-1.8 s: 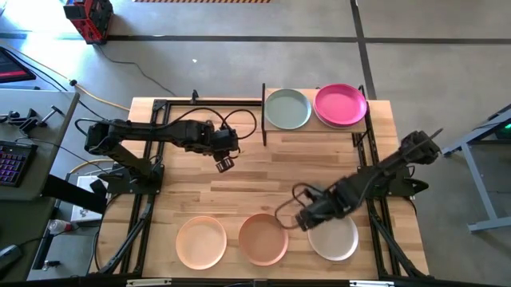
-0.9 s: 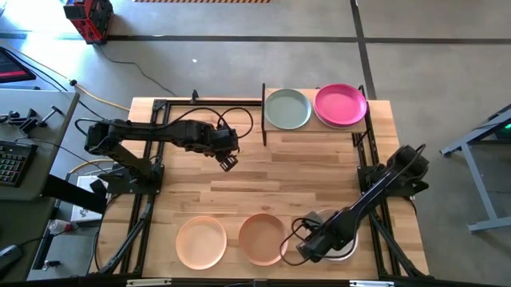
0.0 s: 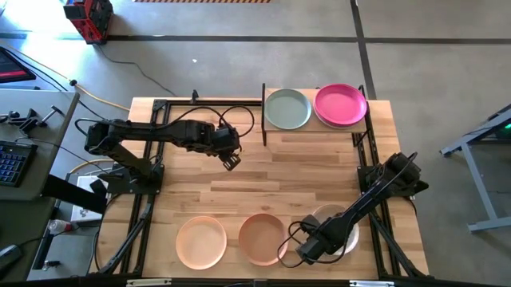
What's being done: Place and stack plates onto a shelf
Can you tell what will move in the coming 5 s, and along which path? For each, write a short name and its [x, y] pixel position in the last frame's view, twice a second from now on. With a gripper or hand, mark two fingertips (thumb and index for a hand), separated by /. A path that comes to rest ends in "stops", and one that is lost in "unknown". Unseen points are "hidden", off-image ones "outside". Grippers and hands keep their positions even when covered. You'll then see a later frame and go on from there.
white plate: [333, 230] [328, 218] [306, 163] [283, 108] [287, 108] [290, 108] [292, 108] [291, 106] stops
robot's right gripper: [315, 244]/[315, 244] [316, 232]/[316, 232] [293, 187]/[293, 187] [282, 133]/[282, 133] [283, 123]/[283, 123] [289, 125]/[289, 125] [289, 123]/[290, 121] [291, 120]/[292, 115] [285, 120]/[287, 115] [288, 116]/[290, 111] [289, 113]/[291, 109]

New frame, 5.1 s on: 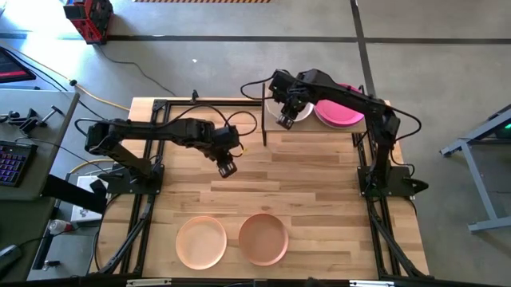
light peach plate: [201, 242] [201, 242] [201, 242] [201, 242] [201, 242] [201, 242] [201, 242] [202, 232] [211, 200] [227, 156] [236, 128]
robot's left gripper: [228, 156]/[230, 161] [218, 181]/[219, 187] [209, 205]/[207, 212] [205, 212]/[203, 218] [209, 212]/[208, 218] [210, 215]/[208, 221] [209, 215]/[207, 219] [206, 208]/[206, 208] [209, 179]/[209, 180] [208, 138]/[208, 138] [215, 114]/[215, 114]
robot's right gripper: [288, 113]/[290, 108] [277, 129]/[280, 124] [280, 154]/[283, 149] [282, 172]/[283, 165] [282, 174]/[284, 168] [282, 175]/[284, 169] [282, 175]/[284, 169] [282, 175]/[284, 169] [280, 166]/[283, 160] [273, 148]/[277, 143] [257, 124]/[261, 119]

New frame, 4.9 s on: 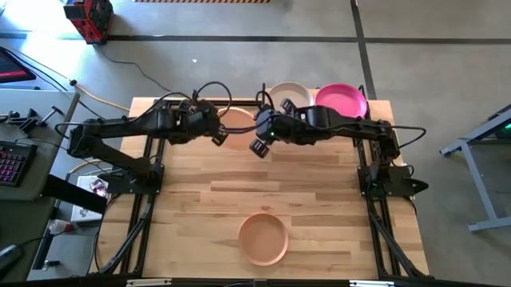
light peach plate: [235, 129] [239, 123] [243, 121] [248, 121] [261, 106] [276, 92] [288, 90] [290, 96] [290, 98] stops
robot's left gripper: [214, 116]/[214, 116] [223, 107]/[223, 107] [227, 105]/[227, 105] [231, 103]/[232, 105] [234, 96]/[239, 101] [234, 97]/[239, 102] [234, 98]/[238, 102] [234, 98]/[238, 102] [234, 99]/[239, 104] [234, 99]/[239, 104] [232, 113]/[236, 117]
robot's right gripper: [258, 127]/[261, 122] [259, 115]/[263, 110] [263, 108]/[263, 108] [265, 106]/[265, 106] [272, 96]/[272, 96] [295, 72]/[295, 72] [303, 76]/[303, 76] [304, 82]/[304, 82] [304, 82]/[304, 82] [302, 83]/[305, 81] [300, 99]/[302, 97]

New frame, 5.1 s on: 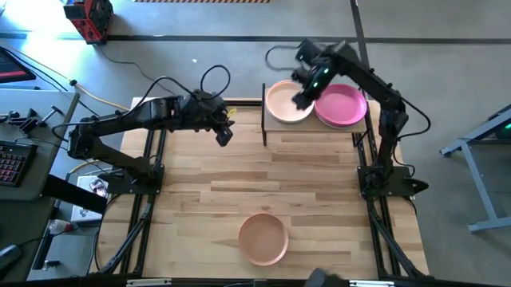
terracotta plate: [263, 239] [263, 239] [263, 239] [263, 239] [263, 239] [263, 239] [263, 239] [266, 227] [269, 212] [272, 197] [279, 130]
robot's right gripper: [298, 108]/[300, 106] [291, 161]/[293, 158] [300, 198]/[302, 193] [286, 207]/[288, 202] [277, 215]/[279, 211] [279, 223]/[282, 219] [278, 225]/[280, 221] [280, 224]/[281, 223] [283, 213]/[283, 213] [285, 179]/[285, 179] [299, 121]/[299, 121]

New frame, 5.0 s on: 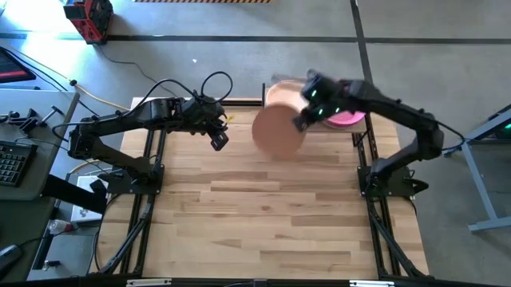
terracotta plate: [279, 130] [296, 82] [291, 90] [290, 95] [290, 98] stops
robot's left gripper: [223, 122]/[227, 127] [223, 122]/[226, 128] [224, 122]/[226, 128] [224, 122]/[227, 127] [224, 122]/[227, 127] [224, 122]/[227, 127] [224, 122]/[227, 127] [224, 122]/[227, 127] [224, 122]/[227, 127] [221, 128]/[224, 132] [216, 149]/[218, 154]
robot's right gripper: [299, 121]/[299, 121] [318, 83]/[318, 83] [313, 89]/[313, 89] [312, 94]/[312, 94] [311, 95]/[311, 95] [307, 93]/[311, 93] [302, 97]/[306, 96] [295, 105]/[300, 105] [296, 100]/[301, 99] [294, 106]/[297, 102] [280, 127]/[282, 122]

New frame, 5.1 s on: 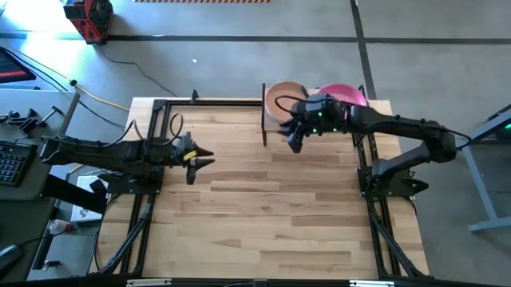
human hand: outside outside outside outside outside outside outside outside outside [0, 266]/[9, 267] [1, 257]/[12, 253]
robot's left gripper: [215, 153]/[216, 159] [208, 161]/[208, 167] stops
robot's right gripper: [278, 131]/[280, 126] [285, 131]/[286, 126] [298, 128]/[299, 123] [306, 146]/[307, 140] [321, 157]/[321, 152] [323, 168]/[322, 163] stops

